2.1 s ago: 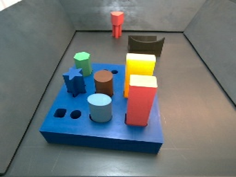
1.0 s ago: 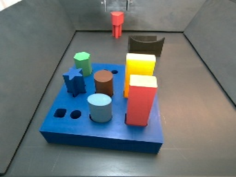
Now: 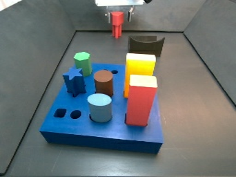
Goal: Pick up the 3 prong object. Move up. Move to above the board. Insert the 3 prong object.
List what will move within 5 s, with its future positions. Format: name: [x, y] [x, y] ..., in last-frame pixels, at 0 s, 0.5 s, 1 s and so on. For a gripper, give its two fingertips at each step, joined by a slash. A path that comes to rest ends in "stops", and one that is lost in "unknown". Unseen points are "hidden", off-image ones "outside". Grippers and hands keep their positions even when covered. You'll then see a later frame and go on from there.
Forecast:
red three-prong object: [117, 24] [118, 24] [119, 22] [118, 24] [119, 12] [124, 5] [129, 0] hidden hidden hidden hidden
gripper: [128, 22]/[111, 23] [123, 22]/[116, 23] [124, 21]/[116, 21] [124, 22]/[116, 23] [125, 11]/[117, 11] outside outside outside outside outside outside

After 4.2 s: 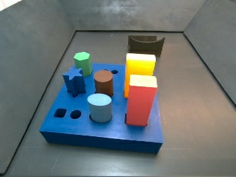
red three-prong object: hidden hidden hidden hidden [111, 0] [115, 19] [118, 38] [117, 47] [114, 51] [111, 54] [110, 54]
gripper: outside outside outside outside outside [133, 21]/[115, 20] [130, 41]/[114, 40] [126, 47]/[111, 47] [124, 49]/[109, 49] [121, 53]/[106, 53] [118, 53]/[103, 53]

